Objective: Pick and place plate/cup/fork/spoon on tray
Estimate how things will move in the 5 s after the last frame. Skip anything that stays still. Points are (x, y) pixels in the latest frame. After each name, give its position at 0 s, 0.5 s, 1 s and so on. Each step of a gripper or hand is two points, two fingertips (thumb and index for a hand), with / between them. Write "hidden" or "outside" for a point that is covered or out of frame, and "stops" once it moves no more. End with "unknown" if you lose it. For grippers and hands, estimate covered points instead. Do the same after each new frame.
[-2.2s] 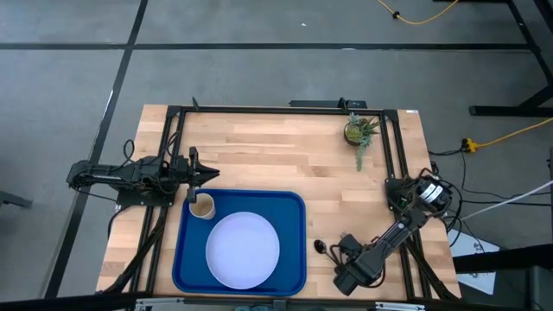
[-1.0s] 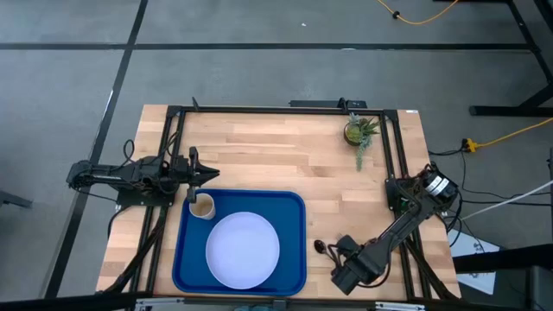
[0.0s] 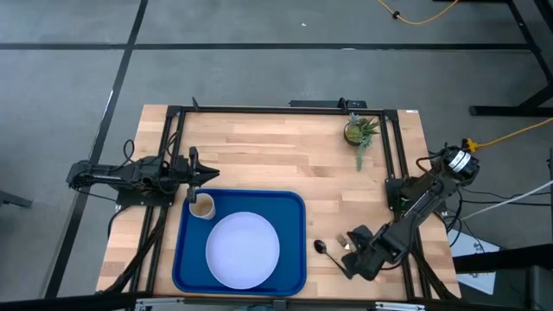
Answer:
fork with wooden handle: (359, 258) (359, 258) (359, 258) hidden hidden (291, 242) stops
hand on the left: outside outside outside outside outside (9, 40)/(15, 52) (62, 34)/(64, 46) (116, 28)/(113, 40) outside outside outside
robot's right gripper: (361, 263)/(365, 261) (360, 264)/(363, 261) (359, 260)/(363, 257) (353, 256)/(355, 255) (338, 245)/(341, 244) (298, 241)/(300, 241) (290, 243)/(293, 243) (293, 247)/(296, 247) (295, 246)/(299, 246) (298, 244)/(302, 243) (329, 258)/(334, 255)

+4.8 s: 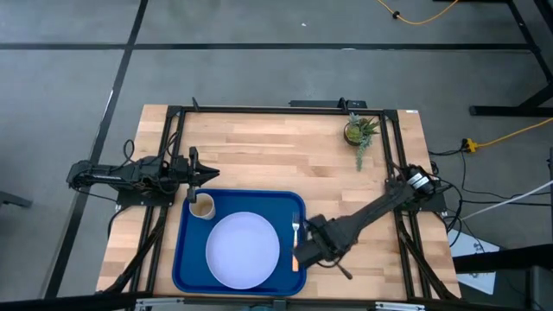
dark metal spoon: (333, 259) (333, 259) (333, 259) (332, 259) (332, 259) hidden hidden hidden (286, 239) (287, 242) (288, 244)
robot's right gripper: (321, 251)/(326, 249) (336, 258)/(341, 256) (335, 260)/(339, 257) (334, 259)/(338, 256) (330, 260)/(334, 256) (331, 260)/(334, 257) (328, 255)/(328, 255) (310, 238)/(310, 238) (286, 238)/(286, 238) (285, 246)/(286, 246) (290, 245)/(291, 245)

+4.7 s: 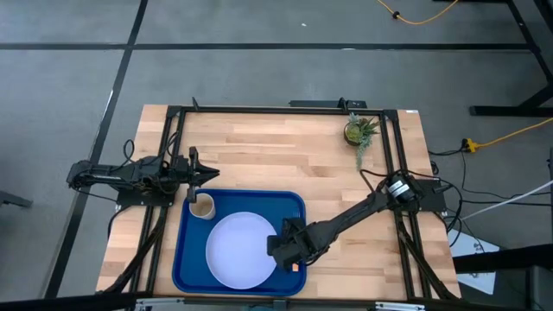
robot's right gripper: (287, 247)/(287, 247) (289, 242)/(290, 242) (287, 242)/(288, 242) (288, 242)/(289, 242) (286, 242)/(290, 242) (287, 243)/(290, 243) (289, 240)/(292, 240) (290, 232)/(293, 229) (280, 244)/(282, 240) (282, 242)/(282, 238) (290, 232)/(290, 228)

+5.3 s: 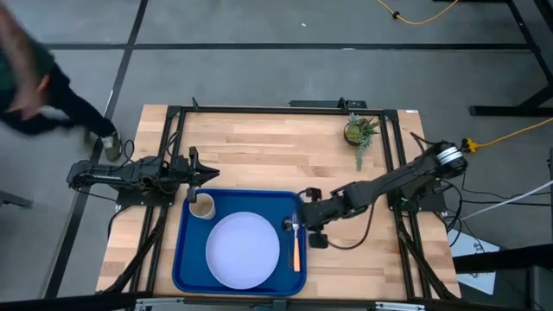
robot's right gripper: (299, 226)/(299, 223) (318, 220)/(317, 217) (316, 226)/(315, 223) (313, 218)/(312, 215) (316, 210)/(315, 206) (325, 210)/(324, 207) (329, 207)/(328, 204) (334, 202)/(332, 198) (341, 201)/(340, 198) (347, 193)/(346, 190) (350, 191)/(349, 188)

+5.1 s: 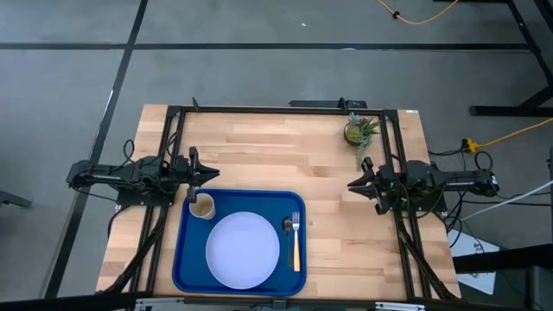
hand on the right: outside outside (497, 309)/(519, 306) (496, 309)/(513, 305) (489, 309)/(501, 303) (480, 308)/(488, 301) outside outside outside outside outside

